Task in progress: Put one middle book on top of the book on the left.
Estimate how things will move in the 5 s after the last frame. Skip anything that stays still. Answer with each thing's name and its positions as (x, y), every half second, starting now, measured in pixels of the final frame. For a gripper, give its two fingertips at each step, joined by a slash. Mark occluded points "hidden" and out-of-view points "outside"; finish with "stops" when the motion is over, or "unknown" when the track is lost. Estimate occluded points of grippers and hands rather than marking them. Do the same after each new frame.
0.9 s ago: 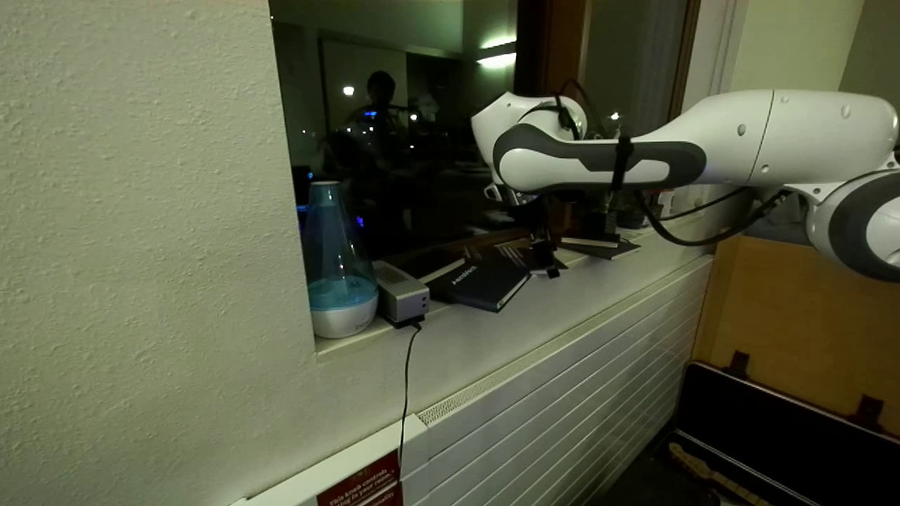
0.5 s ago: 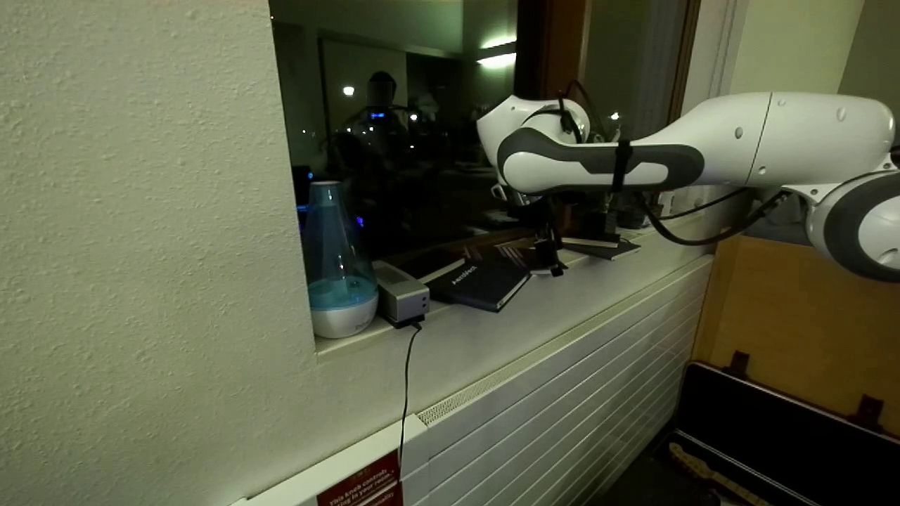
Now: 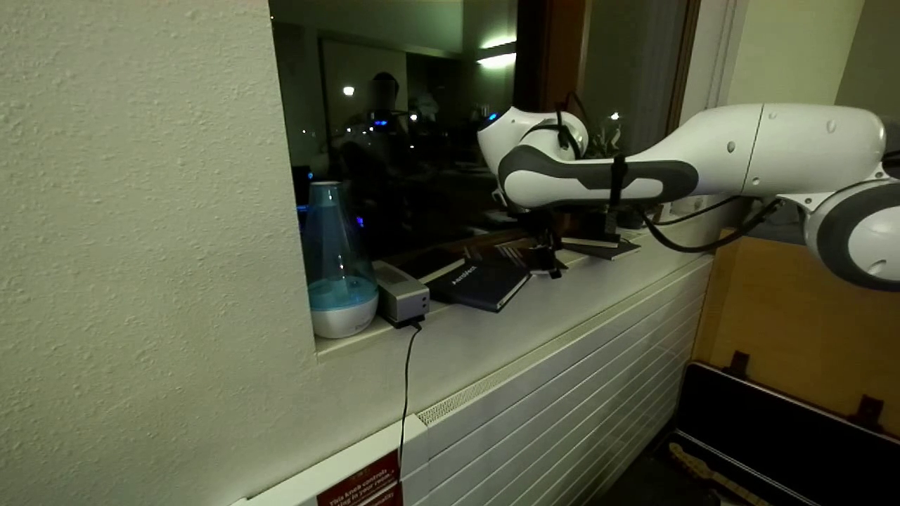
dark book with curved stripe pattern: (520, 256) (520, 256) (520, 256) (518, 253) (513, 229) (517, 185) (519, 190) (529, 233) (540, 257) stops
gripper: (560, 249)/(558, 275) (548, 251)/(549, 280) (547, 254)/(549, 280) (549, 259)/(550, 276) (544, 221)/(544, 226) (549, 171)/(548, 176) (544, 166)/(543, 175) (535, 155)/(534, 180) (526, 156)/(524, 188) (508, 187)/(507, 215) (551, 201)/(552, 221)

